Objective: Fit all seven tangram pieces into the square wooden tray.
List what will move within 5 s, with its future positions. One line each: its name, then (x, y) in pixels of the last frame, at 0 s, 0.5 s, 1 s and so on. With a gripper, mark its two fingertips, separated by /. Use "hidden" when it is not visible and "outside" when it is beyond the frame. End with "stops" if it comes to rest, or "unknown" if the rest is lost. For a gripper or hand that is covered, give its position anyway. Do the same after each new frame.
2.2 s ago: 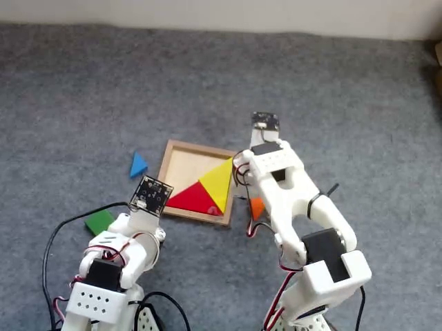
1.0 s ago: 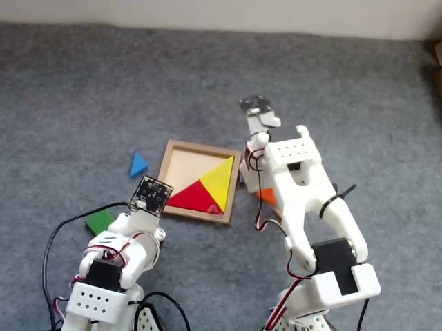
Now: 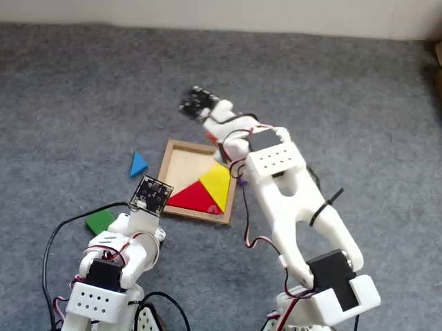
orange parallelogram: (220, 146) hidden (200, 161) stops
small tan triangle: hidden (287, 217) (287, 217) (287, 217) (287, 218) (287, 218) (281, 215) (268, 205) (254, 196) hidden hidden
right gripper: (221, 160)/(231, 149) (206, 168)/(209, 152) (204, 170)/(208, 152) (209, 164)/(220, 151) (234, 189)/(248, 175) (260, 213)/(277, 198) (271, 224)/(288, 209) (259, 214)/(273, 199) (248, 203)/(258, 189) (230, 193)/(239, 180) (211, 183)/(219, 169)

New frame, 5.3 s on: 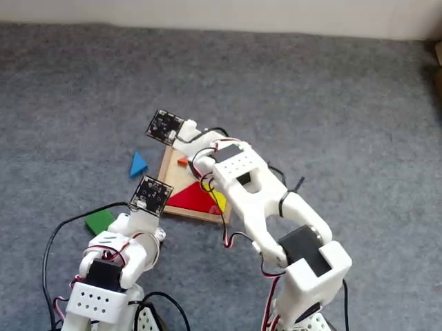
orange parallelogram: (200, 161) (200, 161) (200, 161) (198, 164) (192, 170) (190, 172) stops
small tan triangle: hidden hidden hidden hidden (211, 161) (209, 167) (207, 171) hidden hidden (195, 200) (195, 201)
right gripper: (200, 177)/(207, 163) (198, 169)/(207, 159) (202, 162)/(213, 154) (208, 163)/(220, 155) (212, 169)/(224, 161) (206, 172)/(218, 164) (204, 176)/(215, 168) (204, 181)/(216, 172) (201, 187)/(213, 178) (196, 202)/(207, 193) (192, 205)/(205, 194)

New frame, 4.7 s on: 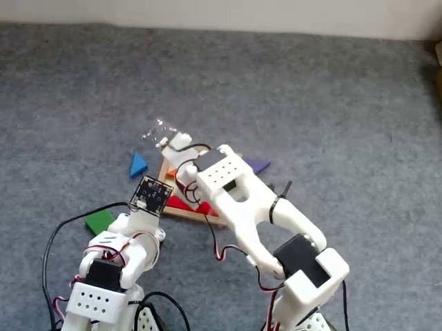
orange parallelogram: (189, 172) (189, 172) (193, 168) (198, 161) (201, 159) (208, 158) (212, 158) (214, 158) (215, 158) (218, 157) (218, 157)
small tan triangle: (195, 200) (195, 201) (202, 198) (204, 197) (204, 197) (204, 196) (204, 196) hidden hidden (181, 181) (180, 174)
right gripper: (194, 208)/(205, 199) (191, 203)/(205, 192) (197, 195)/(210, 183) (210, 174)/(219, 168) (198, 172)/(205, 166) (217, 166)/(224, 160) (223, 172)/(230, 167) (208, 194)/(215, 188) (193, 216)/(200, 209) (190, 207)/(197, 201) (194, 196)/(201, 190)

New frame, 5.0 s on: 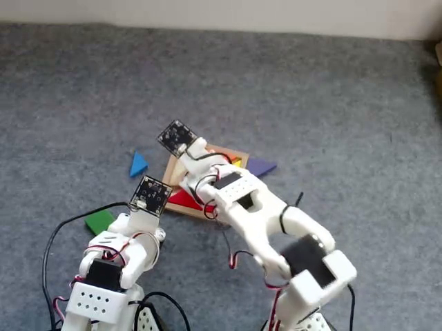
orange parallelogram: (218, 157) (221, 155) (224, 152) stops
square wooden tray: (204, 180) (206, 175) (208, 171) stops
large red triangle: (199, 198) (199, 193) (200, 188) stops
left gripper: (144, 236)/(151, 239) (144, 236)/(151, 239) (144, 236)/(151, 239) (144, 236)/(151, 239) (144, 236)/(151, 239) (130, 235)/(137, 237) (116, 234)/(124, 236) (102, 233)/(110, 235) (86, 217)/(94, 220) (96, 179)/(115, 185) (113, 156)/(143, 164)
right gripper: (194, 196)/(201, 190) (202, 188)/(209, 182) (210, 180)/(217, 174) (226, 183)/(233, 178) (247, 194)/(254, 189) (259, 210)/(267, 206) (271, 226)/(279, 223) (283, 243)/(291, 240) stops

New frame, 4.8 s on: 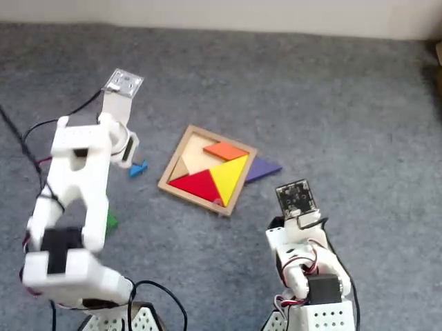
small blue triangle: (137, 165) (131, 165) (129, 167) (127, 169) (131, 164) (134, 159) (137, 154) (137, 159) (131, 162) (124, 164) (123, 164)
left gripper: (110, 156)/(141, 164) (117, 156)/(147, 165) (115, 164)/(147, 174) (114, 172)/(147, 184) (119, 164)/(152, 176) (123, 156)/(156, 167) (128, 148)/(161, 159) (130, 154)/(149, 161) (119, 154)/(147, 164) (112, 162)/(140, 174) (114, 163)/(140, 175)

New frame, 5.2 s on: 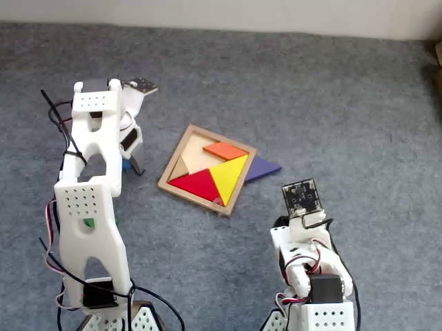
small blue triangle: (124, 164) (125, 162) (127, 161) (156, 171) (185, 181) (213, 191) (213, 190) (212, 179) (211, 167) (210, 158) (211, 160)
left gripper: (115, 163)/(141, 174) (117, 162)/(139, 171) (121, 161)/(139, 169) (147, 167)/(163, 174) (174, 172)/(188, 178) (200, 177)/(213, 183) (193, 188)/(205, 192) (192, 169)/(203, 173) (191, 150)/(201, 154) (194, 138)/(202, 142) (209, 150)/(217, 155)

